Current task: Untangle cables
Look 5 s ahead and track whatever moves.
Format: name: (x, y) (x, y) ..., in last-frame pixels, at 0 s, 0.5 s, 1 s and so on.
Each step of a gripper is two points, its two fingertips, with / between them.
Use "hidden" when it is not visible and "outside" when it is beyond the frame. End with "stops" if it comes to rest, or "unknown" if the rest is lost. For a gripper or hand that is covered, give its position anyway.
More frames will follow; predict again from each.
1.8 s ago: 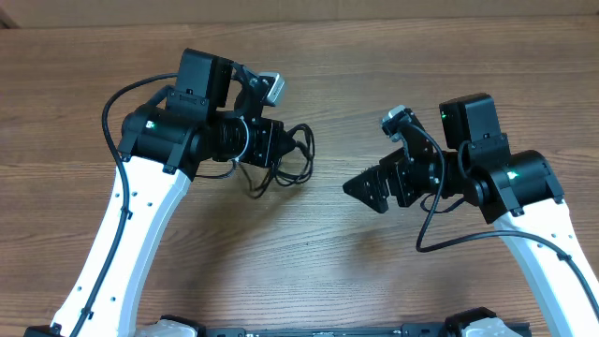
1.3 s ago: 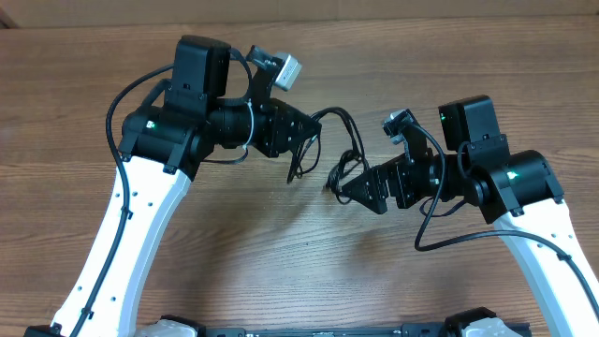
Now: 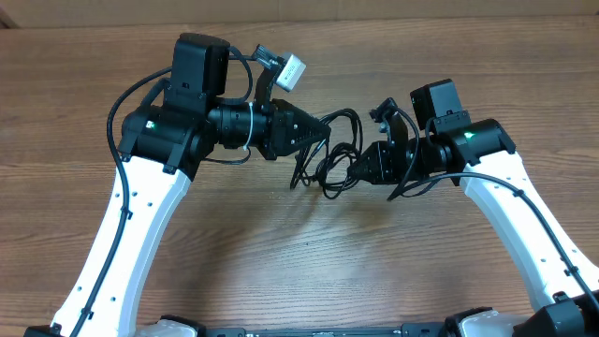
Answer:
black cable with black plugs: (328, 157) (328, 166) (329, 174) (329, 182) (322, 186) (313, 183) (302, 174) (314, 180) (326, 187) (328, 190) (338, 191)
black cable with silver plugs: (329, 155) (330, 162) (331, 169) (331, 176) (322, 179) (312, 176) (301, 167) (313, 172) (325, 179) (326, 182) (340, 184)
thin black USB cable: (327, 159) (327, 167) (327, 175) (328, 183) (318, 187) (308, 185) (297, 176) (309, 180) (321, 186) (322, 189) (334, 191)
robot's left gripper: (329, 131)/(329, 131) (276, 142)/(310, 147) (283, 144)/(321, 152) (316, 162)/(342, 179) (330, 166)/(330, 167) (308, 145)/(308, 145) (302, 136)/(302, 136) (337, 156)/(338, 156) (348, 157)/(349, 157) (345, 162)/(345, 162) (340, 170)/(340, 170)
robot's right gripper: (350, 173)/(350, 173) (351, 165)/(351, 165) (360, 157)/(360, 157) (357, 147)/(357, 147) (354, 161)/(354, 161) (376, 181)/(376, 181) (370, 190)/(393, 177) (346, 185)/(372, 154) (345, 188)/(355, 171) (348, 179)/(348, 178) (410, 177)/(410, 177)

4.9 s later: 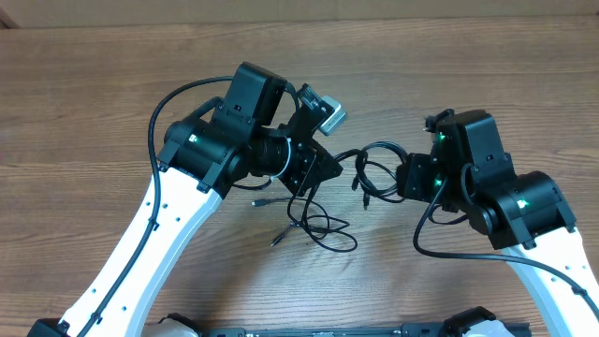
black cable with black plugs: (337, 191) (342, 192) (325, 186) (315, 180) (302, 176) (301, 173) (259, 192) (271, 204) (296, 207) (303, 205) (285, 194)
black cable with silver plugs: (339, 183) (344, 186) (328, 179) (316, 172) (304, 168) (302, 165) (261, 183) (273, 192) (296, 194) (305, 192) (289, 183)
thin black USB cable: (333, 191) (339, 192) (322, 186) (311, 179) (300, 175) (299, 171) (258, 194) (272, 207) (299, 210) (309, 209) (290, 202)
robot's left gripper: (339, 169)/(339, 170) (346, 171)/(347, 172) (317, 144)/(317, 144) (302, 139)/(302, 139) (279, 126)/(279, 126) (281, 120)/(282, 120) (262, 141)/(263, 141) (286, 160)/(286, 160) (309, 168)/(309, 168) (310, 168)/(310, 169) (263, 162)/(263, 162)
robot's right gripper: (403, 173)/(403, 173) (427, 190)/(427, 190) (421, 183)/(421, 183) (420, 183)/(420, 183) (410, 174)/(441, 186) (398, 169)/(448, 187) (351, 182)/(392, 171) (348, 190)/(385, 170) (344, 213)/(369, 179) (356, 201)/(356, 201) (337, 166)/(337, 166)

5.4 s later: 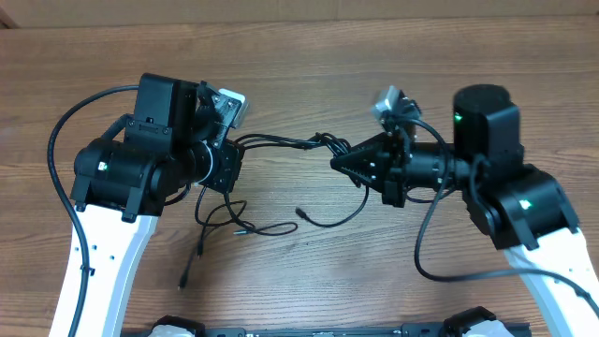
black cable with black plugs: (270, 183) (249, 189) (242, 193) (294, 185) (320, 200) (327, 197) (326, 183) (317, 171) (307, 169) (299, 165) (295, 162)
black cable with silver plugs: (273, 174) (252, 180) (246, 184) (294, 178) (314, 191) (322, 190) (328, 176) (327, 161) (317, 158) (310, 156) (306, 155)
thin black USB cable: (271, 195) (249, 200) (240, 202) (288, 192) (313, 204) (321, 201) (321, 190) (315, 178) (304, 175) (297, 172) (294, 171)
robot's left gripper: (235, 156)/(236, 156) (218, 152)/(219, 152) (229, 142)/(229, 142) (287, 148)/(288, 148) (322, 161)/(322, 161) (326, 163)/(326, 164) (298, 139)/(298, 140) (259, 134)/(259, 134) (239, 130)/(240, 131) (224, 128)/(224, 128) (212, 123)/(213, 123)
robot's right gripper: (337, 160)/(337, 160) (392, 144)/(392, 143) (388, 161)/(421, 140) (376, 176)/(406, 156) (352, 180)/(374, 163) (367, 178)/(367, 178) (429, 175)/(429, 175) (451, 172)/(466, 180) (444, 168)/(481, 187) (444, 169)/(493, 194) (442, 171)/(490, 195)

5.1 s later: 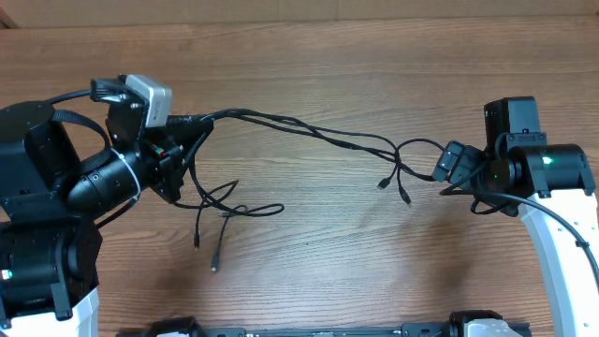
black cable with black plugs: (294, 162) (283, 164) (259, 176) (242, 164) (250, 160) (267, 198) stops
black cable with silver plugs: (305, 154) (288, 159) (260, 171) (239, 157) (255, 143) (287, 167) stops
thin black USB cable: (294, 170) (283, 171) (264, 186) (247, 175) (263, 163) (298, 186) stops
robot's left gripper: (210, 122)/(210, 122) (185, 122)/(186, 122) (184, 138)/(185, 138) (191, 113)/(192, 113) (208, 77)/(224, 91) (188, 132)/(216, 129) (137, 152)/(173, 144) (106, 166)/(152, 151) (100, 168)/(157, 150) stops
robot's right gripper: (441, 171)/(489, 194) (449, 178)/(449, 178) (418, 150)/(418, 150) (408, 162)/(450, 180) (419, 160)/(462, 183) (420, 161)/(462, 184) (382, 154)/(422, 165) (296, 169)/(333, 167) (256, 190)/(291, 184) (239, 211)/(274, 201) (220, 224)/(256, 211)

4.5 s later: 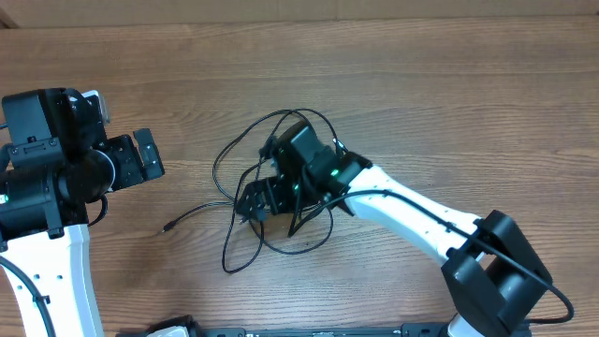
black cable with black plugs: (266, 200) (266, 200) (266, 200) (269, 200) (304, 177) (359, 139) (444, 117) (497, 149) (529, 154) (398, 130) (386, 101)
thin black USB cable: (299, 185) (299, 185) (299, 185) (299, 185) (303, 181) (309, 174) (329, 174) (345, 179) (356, 183) stops
robot's right gripper: (239, 211)/(274, 201) (220, 224)/(256, 211) (215, 224)/(249, 219) (227, 236)/(227, 236) (266, 178)/(266, 178) (405, 93)/(405, 93) (540, 74)/(540, 75) outside outside (419, 71)/(419, 71) (401, 44)/(401, 44)

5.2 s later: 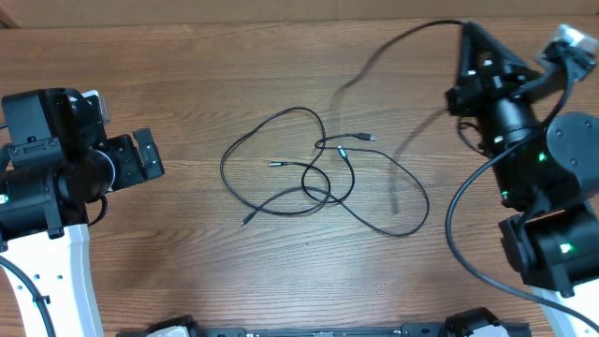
black cable with black plugs: (412, 89) (519, 131) (551, 202) (564, 235) (564, 242) (565, 250) stops
robot's right gripper: (474, 32)/(474, 32) outside outside outside outside outside (485, 112)/(518, 134) (411, 140)/(446, 145) (397, 163)/(428, 162) (392, 169)/(422, 165) (387, 178)/(415, 175)

